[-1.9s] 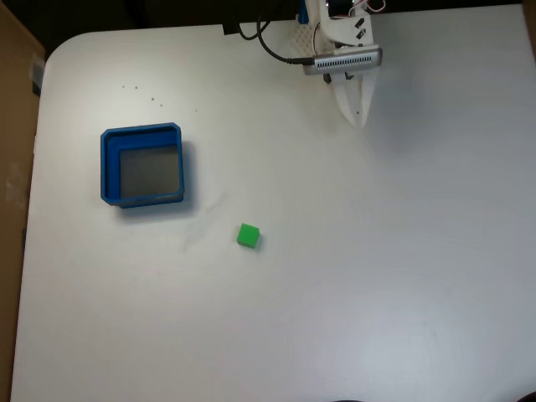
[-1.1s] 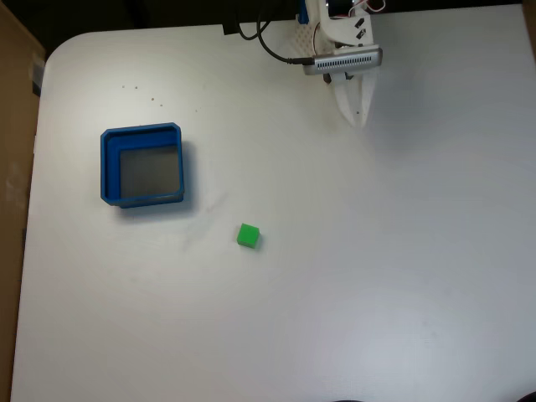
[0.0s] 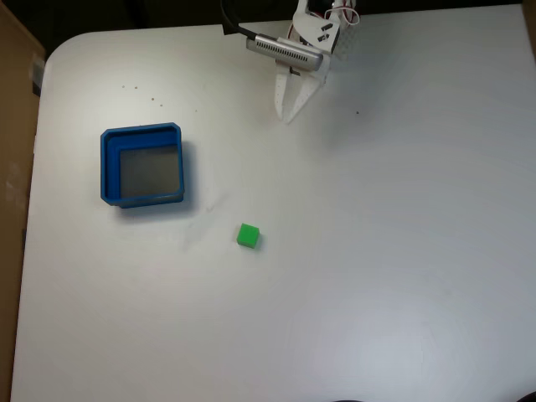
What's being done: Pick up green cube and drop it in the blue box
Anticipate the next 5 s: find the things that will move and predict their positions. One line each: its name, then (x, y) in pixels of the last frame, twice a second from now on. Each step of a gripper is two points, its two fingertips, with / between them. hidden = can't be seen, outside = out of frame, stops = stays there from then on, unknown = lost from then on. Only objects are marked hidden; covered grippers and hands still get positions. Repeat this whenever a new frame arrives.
gripper: (282, 121)/(280, 120) (281, 121)/(280, 120) (268, 130)/(266, 130) (253, 160)/(251, 160) (245, 200)/(243, 199) (246, 220)/(243, 219) (256, 225)/(233, 222) (257, 225)/(234, 222) (255, 240)/(233, 237) (270, 244)/(247, 243) (269, 244)/(247, 242)

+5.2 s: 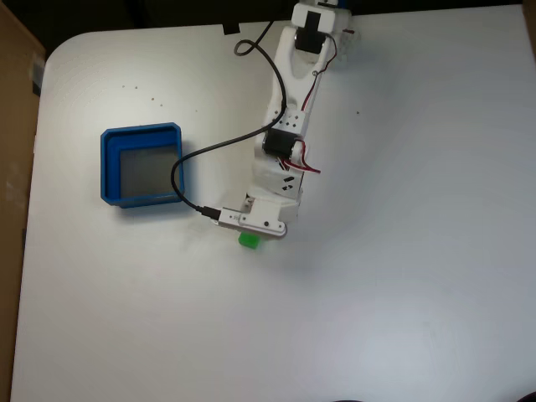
green cube: (250, 237) (250, 237) (250, 238) (250, 238) (250, 237) (239, 231) (203, 210) (149, 177) (129, 152) (143, 154) (143, 155)
gripper: (270, 244)/(248, 243) (270, 246)/(247, 245) (268, 254)/(246, 252) (265, 253)/(243, 251) (262, 252)/(250, 251) (256, 250)/(246, 249) (219, 233)/(207, 229) (155, 195)/(145, 189) (128, 168)/(118, 161) (143, 172)/(134, 165) (143, 172)/(134, 165)

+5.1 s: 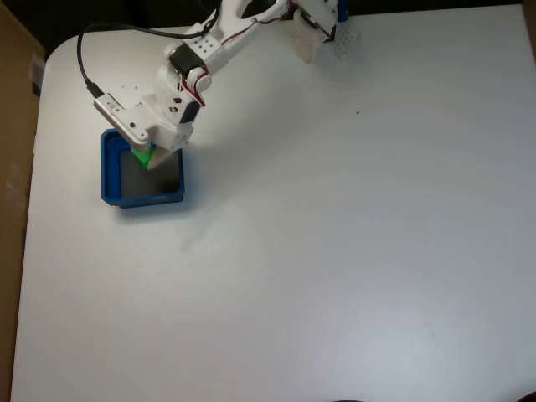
green cube: (143, 155) (135, 159) (134, 157) (135, 162) (140, 183) stops
gripper: (143, 172)/(134, 165) (133, 176)/(124, 169) (133, 174)/(124, 167) (133, 174)/(123, 166) (132, 174)/(119, 163) (133, 124)/(118, 111) (179, 81)/(171, 74) (222, 90)/(220, 88) (246, 107)/(244, 105) (301, 127)/(299, 126) (342, 129)/(339, 129)

